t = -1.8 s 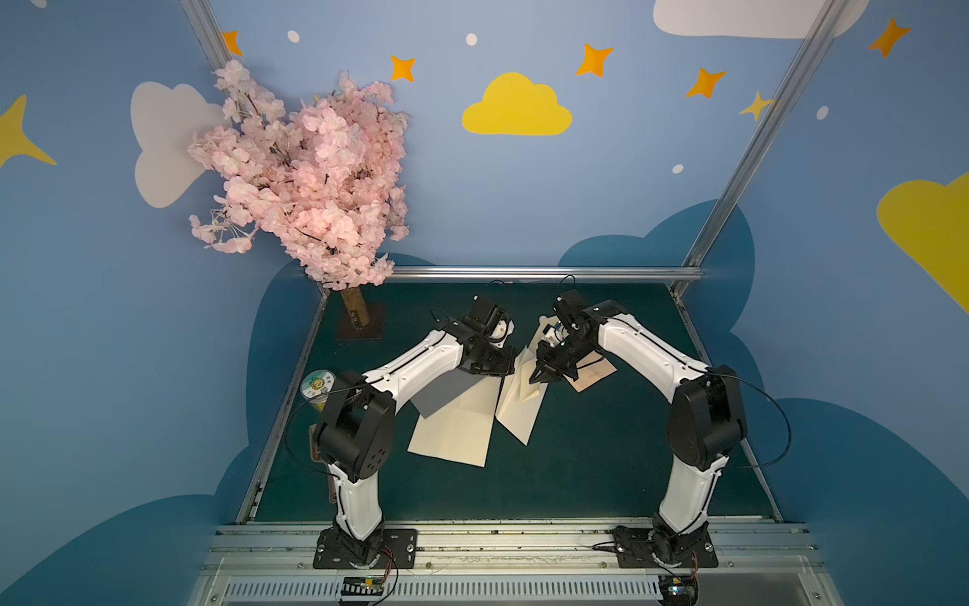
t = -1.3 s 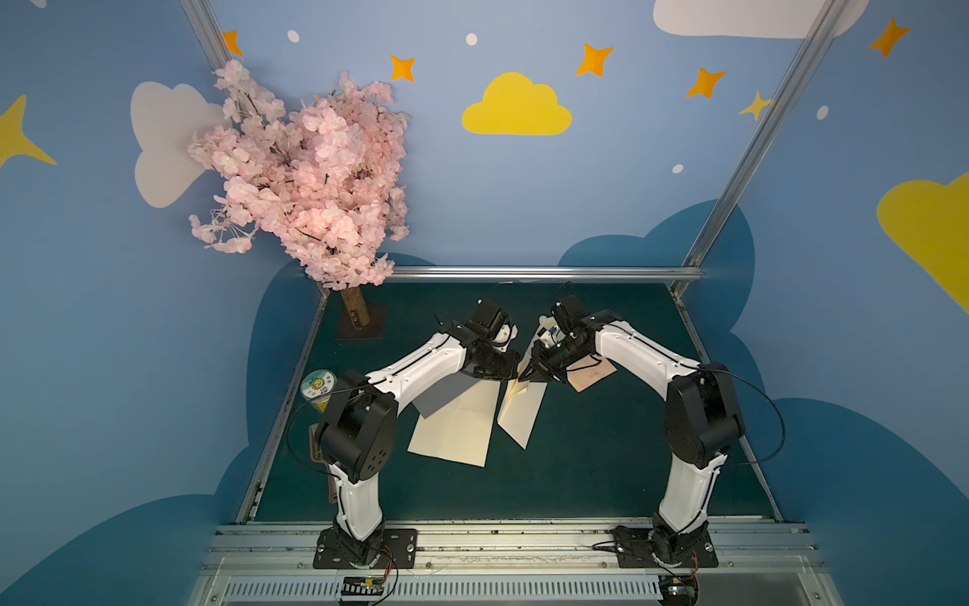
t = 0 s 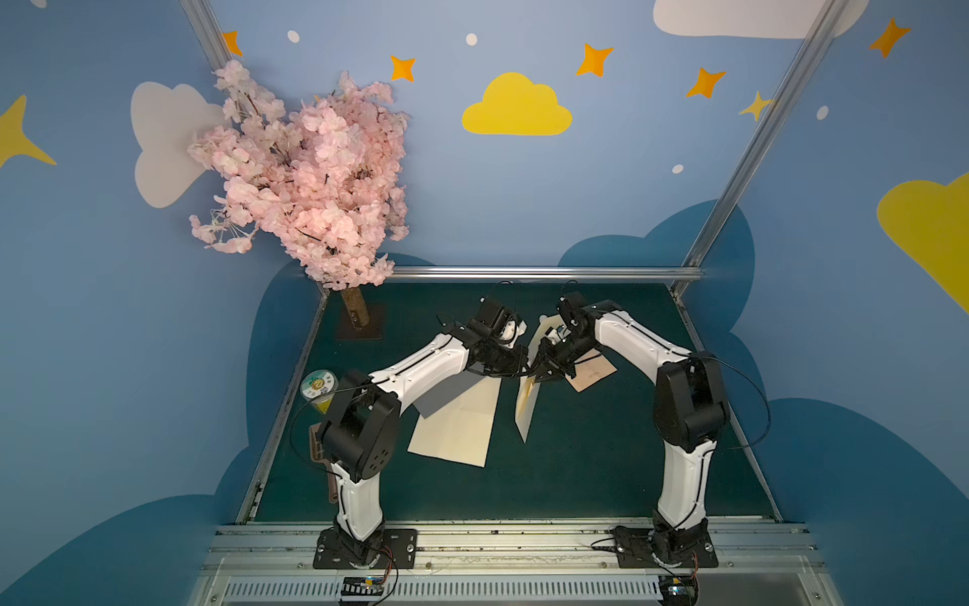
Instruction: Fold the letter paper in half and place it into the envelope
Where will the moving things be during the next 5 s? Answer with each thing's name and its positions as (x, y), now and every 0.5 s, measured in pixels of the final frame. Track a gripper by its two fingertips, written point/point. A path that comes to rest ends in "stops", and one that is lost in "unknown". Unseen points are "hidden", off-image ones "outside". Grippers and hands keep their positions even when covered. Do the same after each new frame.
robot's left gripper: (530, 371)/(530, 371) (529, 374)/(530, 374) (529, 379)/(529, 379) (528, 376)/(528, 376) (525, 374)/(525, 374) (516, 377)/(516, 377) (502, 389)/(528, 378) (478, 376)/(509, 368) (472, 387)/(491, 383) (493, 395)/(493, 395) (524, 394)/(524, 394)
robot's right gripper: (526, 376)/(532, 380) (528, 372)/(546, 383) (531, 375)/(549, 386) (531, 385)/(549, 394) (533, 383)/(551, 392) (539, 383)/(556, 390) (535, 382)/(564, 391) (542, 389)/(548, 391) (545, 400)/(545, 400) stops

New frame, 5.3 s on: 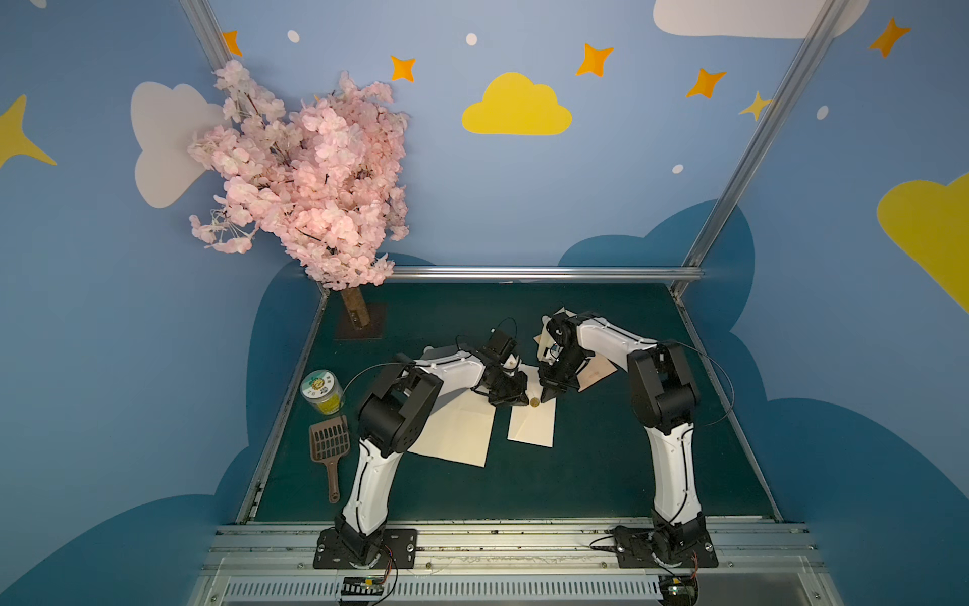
robot's left gripper: (528, 402)/(528, 402) (531, 403)/(531, 403) (531, 403)/(531, 403) (531, 404)/(531, 403) (531, 404)/(531, 404) (531, 404)/(531, 404) (531, 402)/(531, 402) (502, 371)/(520, 368) (479, 381)/(511, 375) (501, 378)/(532, 370) (519, 380)/(550, 373)
robot's right gripper: (542, 401)/(542, 401) (539, 397)/(539, 397) (536, 403)/(536, 403) (536, 406)/(536, 406) (535, 411)/(535, 411) (541, 408)/(541, 408) (547, 405)/(547, 405) (556, 404)/(556, 404) (563, 380)/(592, 392) (592, 373)/(611, 391) (594, 378)/(604, 392)

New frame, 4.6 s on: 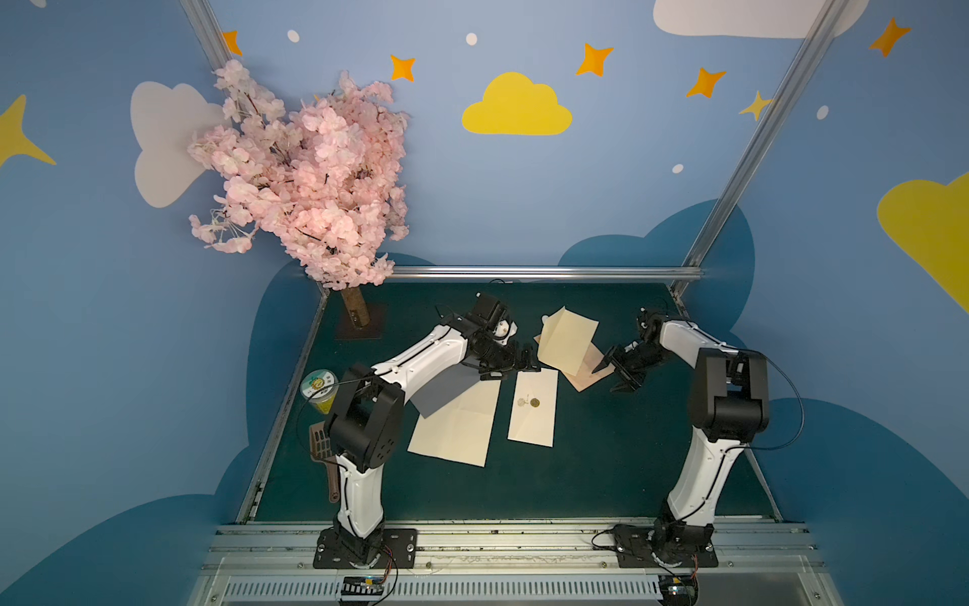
robot's left gripper: (508, 376)/(539, 368) (520, 380)/(551, 372) (519, 383)/(549, 376) (520, 384)/(550, 377) (520, 384)/(551, 376) (522, 385)/(552, 377) (527, 379)/(557, 371) (525, 381)/(555, 374) (533, 362)/(563, 355) (529, 333)/(558, 331) (536, 325)/(553, 324)
robot's right gripper: (593, 373)/(609, 389) (594, 378)/(604, 392) (596, 374)/(603, 385) (597, 374)/(598, 375) (605, 373)/(605, 373) (606, 359)/(606, 359) (604, 361)/(604, 361) (599, 359)/(599, 359) (607, 373)/(607, 373) (615, 388)/(615, 388) (615, 373)/(615, 373)

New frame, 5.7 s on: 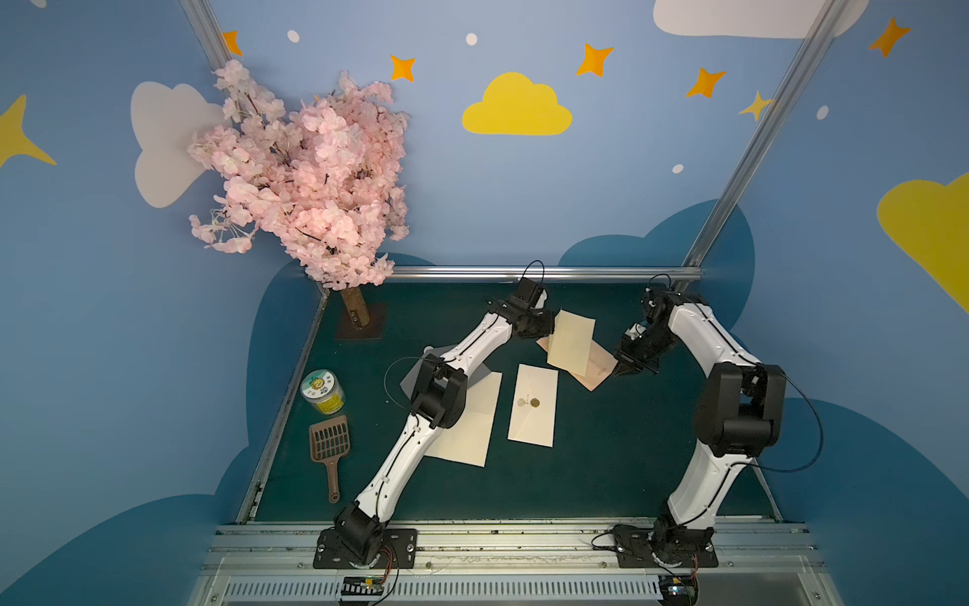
pale yellow envelope: (569, 342) (525, 357) (510, 371) stops
robot's left gripper: (552, 327)/(552, 327) (508, 332)/(508, 332) (477, 358)/(494, 354) (466, 357)/(496, 350) (508, 338)/(537, 332) (550, 329)/(570, 325) (536, 334)/(560, 329) (535, 338)/(556, 335) (544, 346)/(559, 343) (555, 345)/(555, 345) (548, 348)/(548, 348)
robot's right gripper: (613, 374)/(613, 374) (601, 364)/(616, 373) (590, 340)/(614, 352) (583, 350)/(608, 360) (591, 376)/(618, 387) (589, 368)/(611, 387) stops

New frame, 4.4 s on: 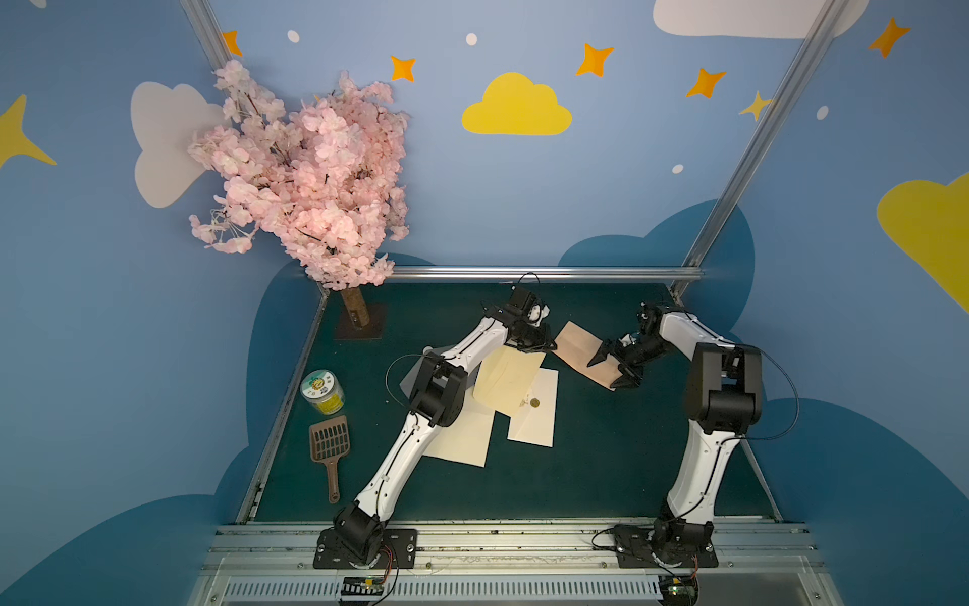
pink and cream letter paper: (589, 356) (587, 359) (559, 374) (553, 389) (557, 391) (562, 393) (566, 400) stops
robot's left gripper: (552, 346)/(555, 346) (551, 348)/(551, 348) (532, 356)/(532, 356) (525, 373)/(525, 373) (533, 374)/(545, 371) (555, 374)/(566, 370) (564, 389)/(575, 385) (557, 396)/(568, 393) (544, 394)/(556, 392) (548, 381)/(560, 380) (550, 390)/(563, 390)
robot's right gripper: (589, 366)/(610, 385) (592, 365)/(614, 383) (584, 374)/(597, 382) (577, 397)/(577, 397) (576, 402)/(576, 402) (576, 403)/(576, 403) (588, 403)/(588, 403) stops

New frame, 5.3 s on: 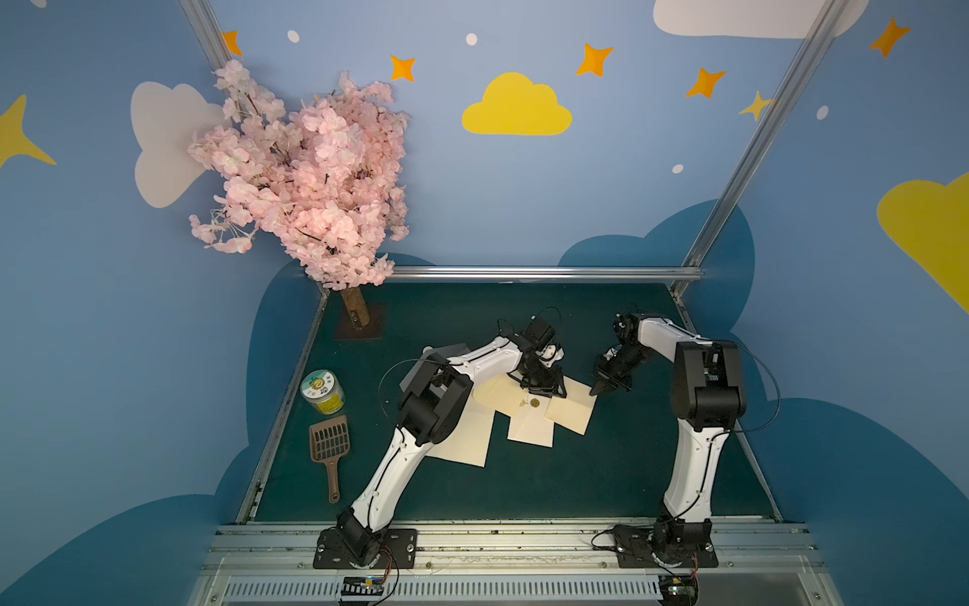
pink and cream letter paper: (571, 405) (575, 407) (573, 404) (561, 381) (557, 391) (556, 398) stops
robot's left gripper: (553, 394)/(565, 394) (562, 399)/(569, 399) (565, 398)/(565, 398) (553, 367)/(553, 367) (550, 380)/(550, 380) (546, 390)/(546, 390) (542, 406)/(548, 403) (547, 412)/(549, 411) (549, 405)/(556, 401) (547, 380)/(554, 376) (548, 379)/(548, 379)
robot's right gripper: (592, 395)/(592, 395) (591, 394)/(591, 394) (592, 391)/(600, 396) (576, 374)/(592, 388) (573, 384)/(573, 384) stops

